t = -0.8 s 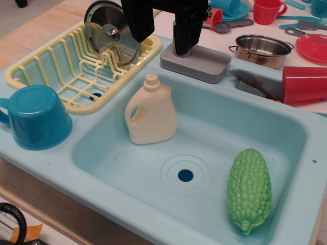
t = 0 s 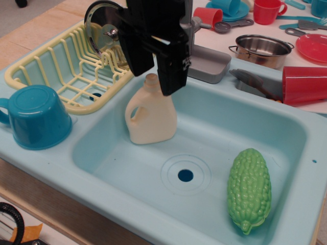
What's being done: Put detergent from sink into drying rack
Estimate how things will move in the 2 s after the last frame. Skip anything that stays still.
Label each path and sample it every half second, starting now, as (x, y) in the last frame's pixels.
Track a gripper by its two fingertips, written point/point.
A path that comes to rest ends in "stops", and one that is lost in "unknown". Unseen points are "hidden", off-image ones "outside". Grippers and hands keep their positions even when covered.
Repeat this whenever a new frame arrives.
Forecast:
cream detergent bottle: (152, 113) (154, 114) (151, 114) (133, 101) (109, 79)
black robot gripper: (144, 72)/(172, 93) (142, 85)/(168, 104) (140, 92)/(165, 107) (122, 71)/(146, 84) (98, 39)/(122, 49)

